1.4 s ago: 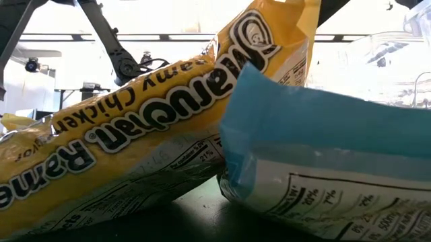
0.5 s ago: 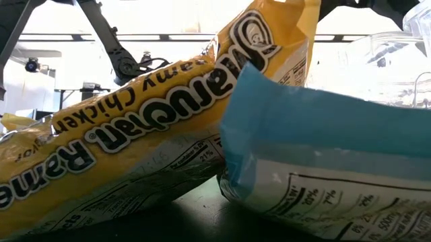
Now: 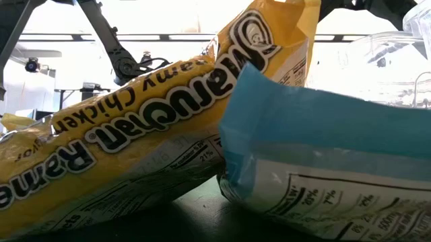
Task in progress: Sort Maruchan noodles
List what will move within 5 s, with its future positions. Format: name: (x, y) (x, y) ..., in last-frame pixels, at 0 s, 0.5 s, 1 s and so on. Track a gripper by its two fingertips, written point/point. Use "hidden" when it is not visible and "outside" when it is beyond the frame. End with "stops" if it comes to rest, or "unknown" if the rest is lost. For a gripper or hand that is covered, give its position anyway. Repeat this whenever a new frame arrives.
yellow, red and teal noodle packet: hidden hidden hidden hidden hidden hidden (332, 32) (362, 36) (400, 54) (405, 84) (414, 111)
robot's left gripper: (184, 165)/(197, 156) (189, 152)/(201, 142) (196, 134)/(207, 122) (211, 98)/(218, 83) (231, 64)/(236, 47) (241, 49)/(245, 30) (253, 44)/(258, 23) (255, 39)/(261, 17) (254, 40)/(260, 20) stops
robot's right gripper: (225, 151)/(230, 153) (229, 147)/(229, 147) (232, 128)/(232, 128) (240, 87)/(240, 87) (266, 64)/(266, 64) (285, 49)/(285, 49) (325, 25)/(325, 25) (371, 15)/(371, 15) (396, 25)/(396, 25) (427, 62)/(427, 62) outside

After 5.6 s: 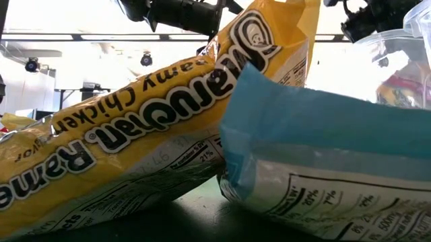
yellow, red and teal noodle packet: (408, 95) (407, 94) (411, 103) (416, 110) stops
robot's left gripper: (253, 42)/(260, 22) (253, 42)/(260, 22) (252, 45)/(259, 25) (252, 47)/(259, 27) (251, 47)/(259, 28) (251, 50)/(258, 30) (232, 78)/(243, 58) (140, 118)/(156, 108) (121, 134)/(140, 130) (130, 151)/(151, 146) (176, 146)/(194, 136)
robot's right gripper: (418, 76)/(418, 76) (421, 75)/(421, 75) outside outside outside outside (312, 36)/(314, 43) (266, 30)/(267, 36) (241, 62)/(243, 67) (235, 76)/(236, 80) (234, 82)/(235, 85)

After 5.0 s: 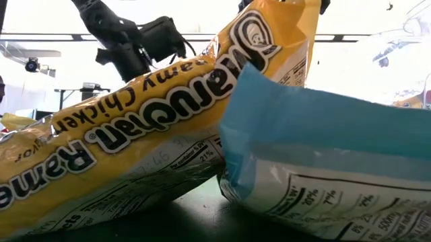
robot's left gripper: (172, 149)/(190, 139) (180, 144)/(197, 133) (158, 164)/(175, 155) (190, 140)/(206, 127) (204, 140)/(219, 126) (203, 156)/(219, 143) (198, 160)/(212, 150) (194, 163)/(206, 155) stops
robot's right gripper: (233, 81)/(235, 84) (229, 122)/(235, 127) (219, 128)/(225, 134) (221, 119)/(227, 126) (222, 121)/(229, 127) (230, 129)/(237, 135) (234, 131)/(241, 137) (232, 140)/(242, 148) (224, 151)/(234, 161) (217, 143)/(226, 154) (219, 145)/(224, 151)

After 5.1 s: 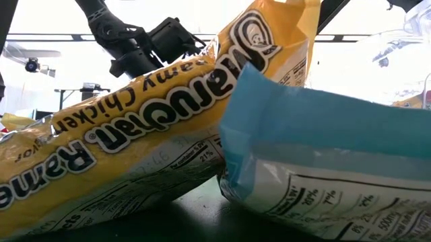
robot's left gripper: (194, 162)/(206, 154) (197, 140)/(209, 131) (192, 109)/(202, 98) (159, 115)/(170, 109) (142, 129)/(154, 125) (142, 129)/(153, 126) (141, 129)/(150, 127) (145, 128)/(154, 126) stops
robot's right gripper: (219, 145)/(224, 151) (221, 144)/(225, 149) (221, 131)/(223, 134) (223, 85)/(224, 88) (274, 7)/(275, 14) outside outside outside outside outside outside

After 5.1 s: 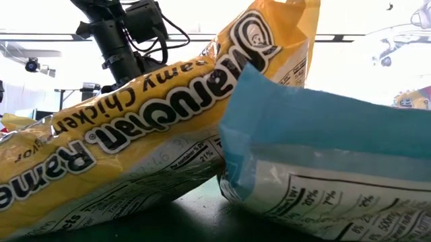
clear plastic container: (393, 81) (393, 79) (393, 77) (393, 77) (393, 77) (393, 77) (390, 80) (385, 86) (383, 88) stops
robot's left gripper: (148, 127)/(156, 124) (148, 127)/(157, 124) (148, 127)/(157, 124) (169, 117)/(178, 108) (220, 76)/(228, 58) (278, 74)/(286, 51) (326, 81)/(337, 58) (308, 95)/(317, 78) (281, 88)/(291, 72) (206, 50)/(220, 27) (165, 44)/(183, 15)
robot's right gripper: outside outside outside outside (386, 54)/(383, 58) (360, 70)/(358, 69) (369, 81)/(367, 80) (372, 86)/(369, 84) (363, 73)/(361, 73) (295, 3)/(294, 14) (256, 3)/(257, 16)

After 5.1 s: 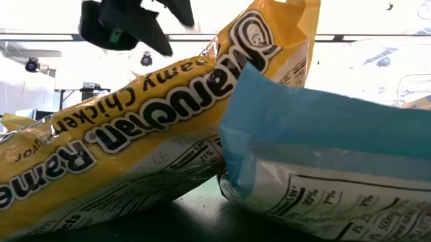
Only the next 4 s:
robot's left gripper: (170, 54)/(187, 31) (207, 82)/(221, 73) (248, 98)/(258, 91) (257, 134)/(266, 127) (240, 148)/(250, 147) (201, 149)/(209, 151) (180, 116)/(189, 109) (182, 129)/(193, 122) (173, 154)/(184, 149)
robot's right gripper: (253, 9)/(255, 21) (260, 57)/(266, 60) (287, 69)/(291, 68) (290, 64)/(292, 63) (292, 69)/(295, 68) (287, 67)/(291, 66) (264, 64)/(269, 65) (223, 87)/(229, 92) (209, 114)/(220, 121)

